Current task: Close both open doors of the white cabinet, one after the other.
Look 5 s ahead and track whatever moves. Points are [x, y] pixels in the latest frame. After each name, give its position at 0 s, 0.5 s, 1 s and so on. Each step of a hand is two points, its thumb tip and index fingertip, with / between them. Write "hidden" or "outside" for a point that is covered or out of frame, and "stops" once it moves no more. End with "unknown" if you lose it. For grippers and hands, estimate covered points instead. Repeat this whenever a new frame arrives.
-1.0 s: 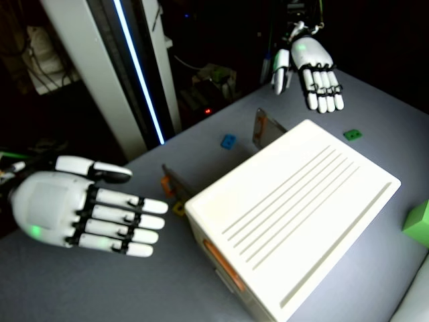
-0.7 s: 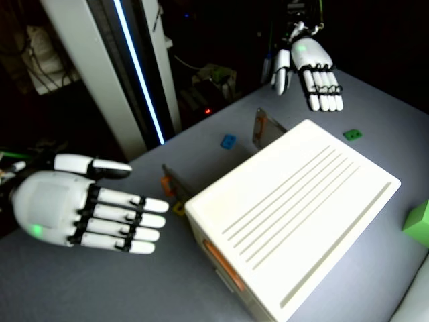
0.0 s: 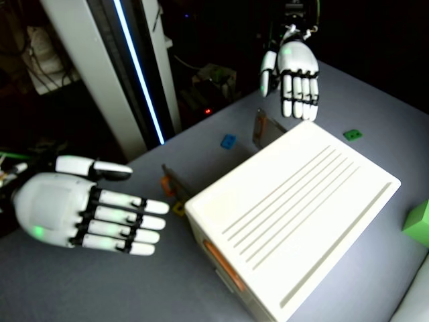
translucent cabinet door with orange handle: [267, 130] [260, 135] [255, 143] hidden hidden hidden hidden hidden hidden hidden hidden
translucent cabinet door with orange handle: [177, 186] [177, 186] [177, 186] [177, 186] [177, 186] [181, 184] [181, 184] [181, 184] [189, 181] [201, 176] [209, 174]
left robot hand: [131, 172]/[168, 209] [131, 173]/[168, 209] [131, 174]/[168, 209] [131, 174]/[168, 210] [131, 174]/[168, 210] [132, 172]/[168, 210] [133, 165]/[170, 198] [136, 156]/[175, 185] [146, 148]/[185, 174] [158, 140]/[198, 162] [171, 133]/[215, 150]
right robot hand: [264, 95]/[287, 116] [253, 101]/[267, 124] [243, 105]/[255, 129] [241, 109]/[252, 133] [240, 113]/[248, 138] [240, 117]/[251, 143] [239, 104]/[251, 128] [256, 99]/[275, 121] [277, 95]/[306, 112] [280, 90]/[311, 106] [279, 90]/[311, 105]

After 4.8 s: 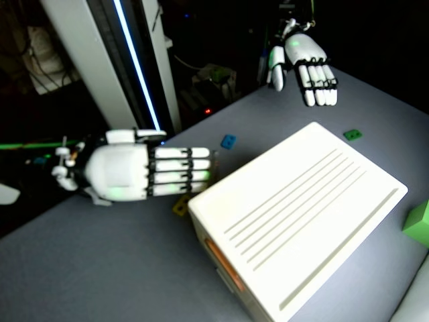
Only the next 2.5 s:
left robot hand: [166, 134]/[208, 152] [180, 131]/[225, 146] [168, 135]/[213, 153] [156, 138]/[198, 161] [111, 161]/[145, 204] [126, 166]/[154, 185]
right robot hand: [279, 90]/[310, 105] [280, 90]/[311, 105] [280, 90]/[311, 105] [280, 89]/[313, 104] [288, 85]/[329, 94] [301, 83]/[372, 70]

